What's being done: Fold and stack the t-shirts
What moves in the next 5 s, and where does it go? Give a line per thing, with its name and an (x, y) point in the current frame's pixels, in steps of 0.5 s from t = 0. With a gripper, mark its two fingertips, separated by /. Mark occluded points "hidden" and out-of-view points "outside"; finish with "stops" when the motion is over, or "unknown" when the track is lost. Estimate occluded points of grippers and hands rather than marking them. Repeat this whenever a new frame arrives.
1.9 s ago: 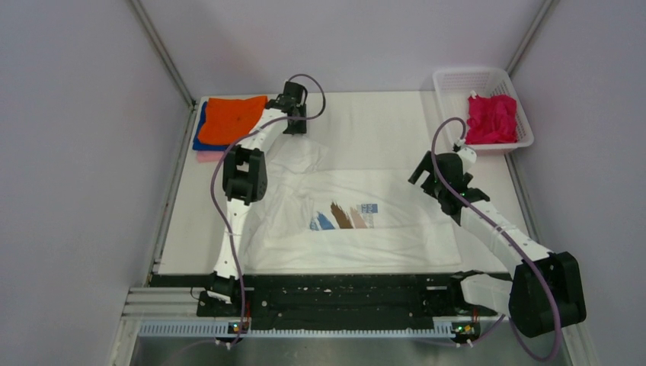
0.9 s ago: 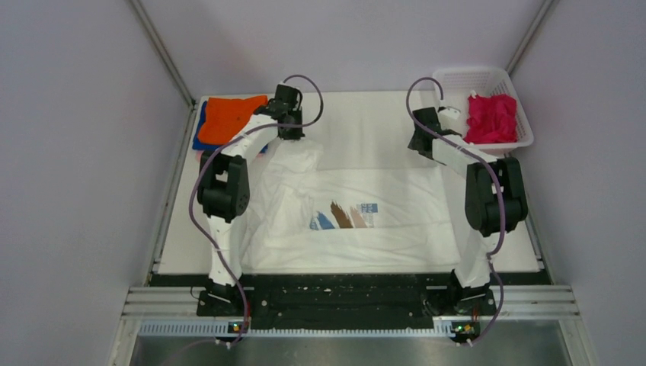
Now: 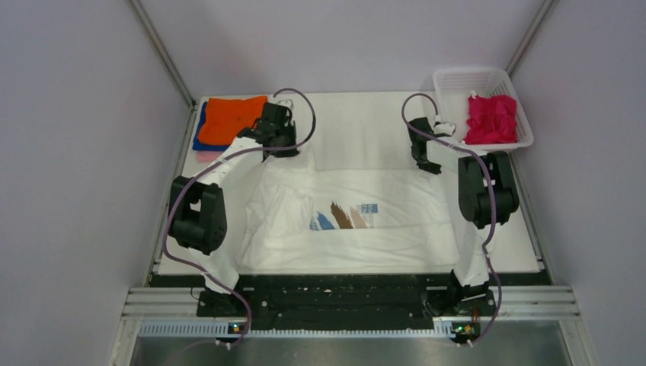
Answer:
white printed t-shirt: (346, 218) (348, 220) (349, 228) (349, 231) (349, 233) (349, 234) (348, 230) (357, 199) (345, 189) stops
robot's left gripper: (297, 152)/(297, 152) (295, 168)/(295, 168) (282, 194)/(282, 194) (274, 212)/(274, 212) (274, 242)/(274, 242) (271, 249)/(294, 237) (285, 222)/(305, 205) (336, 131)/(348, 113) (358, 124)/(367, 106) (314, 116)/(335, 102) (285, 236)/(307, 227)
robot's right gripper: (433, 170)/(437, 171) (434, 172)/(435, 172) (440, 181)/(440, 181) (441, 180)/(442, 180) (443, 197)/(447, 199) (422, 186)/(451, 198) (377, 201)/(400, 204) (354, 224)/(375, 222) (342, 229)/(363, 222) (354, 240)/(375, 236) (360, 267)/(377, 264)

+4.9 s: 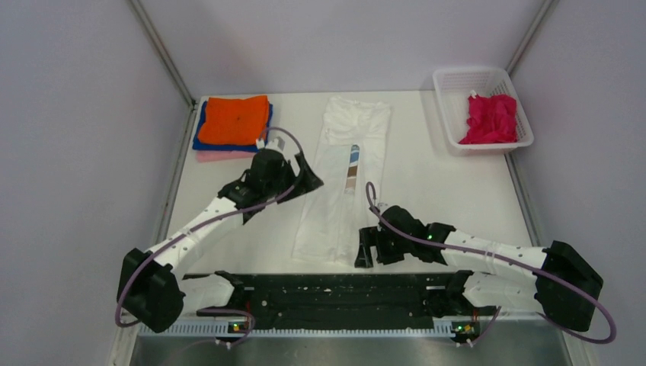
white printed t-shirt: (344, 184) (345, 184) (347, 184) (347, 192) (349, 179) (350, 163) (350, 161) (350, 159) (350, 158) (350, 158) (347, 170)
robot's left gripper: (298, 192)/(321, 182) (284, 259)/(302, 251) (301, 256)/(302, 256) (306, 269)/(306, 269) (321, 220)/(321, 220) (318, 173)/(318, 173) (325, 157)/(325, 157) (309, 140)/(331, 134) (296, 195)/(318, 187) (307, 205)/(316, 201) (313, 207)/(313, 207)
robot's right gripper: (356, 264)/(376, 259) (358, 265)/(370, 263) (363, 265)/(366, 265) (373, 271)/(373, 271) (370, 229)/(370, 229) (378, 186)/(378, 186) (377, 172)/(377, 172) (377, 147)/(393, 158) (371, 182)/(393, 191) (374, 209)/(386, 213) (374, 216)/(374, 216)

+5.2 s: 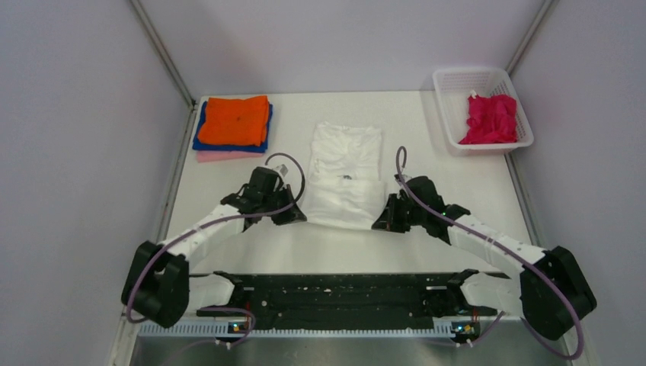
white printed t-shirt: (345, 177) (339, 190) (336, 194) (335, 192) (336, 182) (339, 175) (339, 175) (339, 176) (351, 178) (322, 156) (273, 114)
robot's left gripper: (305, 218)/(305, 218) (291, 212)/(291, 212) (285, 206)/(285, 206) (293, 176)/(293, 176) (299, 150)/(299, 150) (296, 144)/(316, 132) (296, 161)/(317, 151) (306, 173)/(323, 167) (326, 170)/(326, 170) (294, 143)/(294, 143) (260, 100)/(260, 100)
robot's right gripper: (373, 227)/(373, 227) (364, 227)/(364, 227) (363, 212)/(363, 212) (376, 192)/(376, 192) (378, 166)/(378, 166) (376, 150)/(390, 157) (384, 155)/(403, 160) (389, 177)/(409, 181) (391, 180)/(411, 183) (393, 181)/(413, 185) (395, 183)/(416, 188)

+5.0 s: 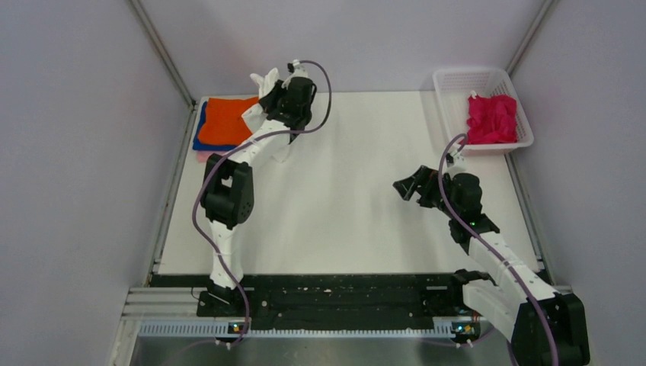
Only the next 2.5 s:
white printed t-shirt: (273, 114) (259, 101) (236, 108) (233, 119) stops
robot's left gripper: (262, 102)/(262, 102) (246, 84)/(246, 84) (212, 88)/(212, 88) (190, 109)/(216, 104) (231, 134)/(256, 123) (262, 184)/(286, 179)
robot's right gripper: (395, 183)/(416, 188) (395, 183)/(417, 188) (397, 182)/(419, 188) (400, 185)/(422, 192) (403, 187)/(427, 194) (410, 199)/(432, 209)

